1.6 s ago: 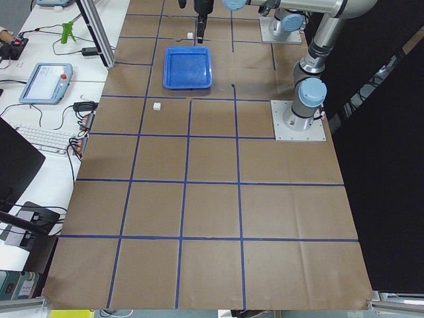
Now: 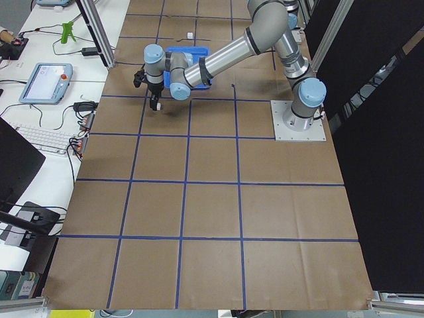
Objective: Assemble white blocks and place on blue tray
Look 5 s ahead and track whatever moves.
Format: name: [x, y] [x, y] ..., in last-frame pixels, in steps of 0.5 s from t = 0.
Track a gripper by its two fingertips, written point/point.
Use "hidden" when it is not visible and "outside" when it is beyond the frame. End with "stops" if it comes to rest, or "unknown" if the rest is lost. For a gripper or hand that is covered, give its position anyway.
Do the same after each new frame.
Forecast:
white block: [157, 106] [157, 106] [157, 106] [169, 77] [187, 69] [191, 69] stops
white block: [190, 36] [190, 36] [190, 36] hidden hidden hidden hidden hidden hidden [188, 35] [191, 48]
robot's left gripper: [155, 109]/[159, 97] [158, 112]/[161, 103] [158, 109]/[159, 104] [167, 81]/[170, 77] [187, 72]/[192, 70] [189, 73]/[195, 73] [188, 74]/[194, 74] [185, 69]/[199, 70] [187, 56]/[203, 55] [200, 49]/[217, 43] [199, 49]/[206, 37]
robot's right gripper: outside [200, 8]/[185, 8] [199, 23]/[185, 22] [201, 32]/[188, 31] [201, 36]/[188, 35] [200, 37]/[189, 36] [196, 38]/[191, 37] [193, 34]/[188, 34] [190, 29]/[185, 28] [194, 39]/[188, 39] [197, 50]/[191, 50]

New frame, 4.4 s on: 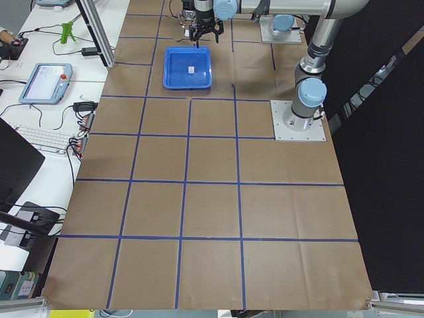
white block: [187, 32] [191, 45] [193, 55] [193, 59] [192, 63] stops
robot's left gripper: [198, 49]/[216, 44] [199, 50]/[209, 39] [199, 46]/[201, 33] stops
robot's right gripper: [192, 36]/[186, 35] [197, 48]/[191, 48] [197, 57]/[191, 57] [197, 61]/[191, 61] [197, 64]/[191, 64] [196, 66]/[190, 66] [195, 67]/[189, 67] [195, 67]/[190, 67] [196, 67]/[189, 67] [196, 63]/[185, 63] [189, 48]/[175, 46]

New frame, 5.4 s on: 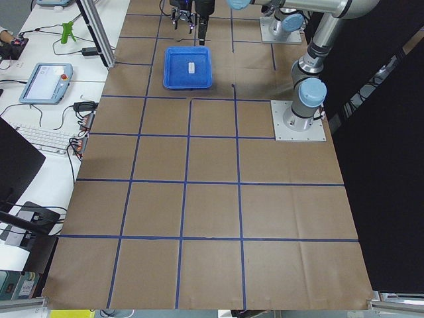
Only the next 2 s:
robot's right gripper: [190, 35]/[177, 31] [193, 20]/[183, 13] [198, 5]/outside outside outside

